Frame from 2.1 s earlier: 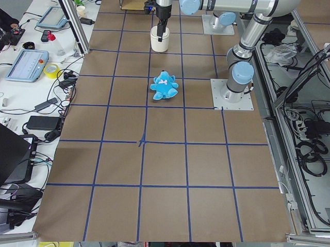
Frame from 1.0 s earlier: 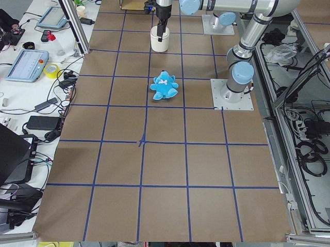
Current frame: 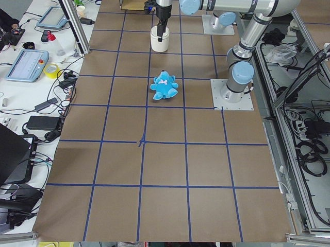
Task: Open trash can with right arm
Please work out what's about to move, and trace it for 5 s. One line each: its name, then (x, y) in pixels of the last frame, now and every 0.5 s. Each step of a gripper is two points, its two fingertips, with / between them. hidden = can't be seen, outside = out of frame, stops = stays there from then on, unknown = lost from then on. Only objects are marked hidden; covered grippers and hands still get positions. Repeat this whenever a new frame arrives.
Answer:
right gripper: (161, 24)/(161, 23) (161, 24)/(161, 23) (161, 24)/(161, 23) (161, 24)/(161, 23) (161, 24)/(161, 23) (161, 24)/(161, 24) (161, 26)/(161, 25) (161, 28)/(161, 27) (161, 30)/(161, 29) stops

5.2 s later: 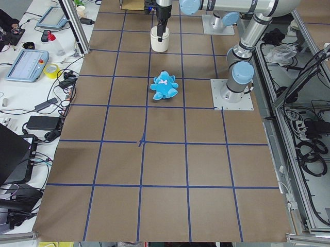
right gripper: (161, 31)/(161, 30) (161, 31)/(161, 30) (161, 31)/(161, 30) (161, 30)/(161, 30) (161, 29)/(161, 29) (161, 28)/(161, 28) (161, 26)/(161, 25) stops

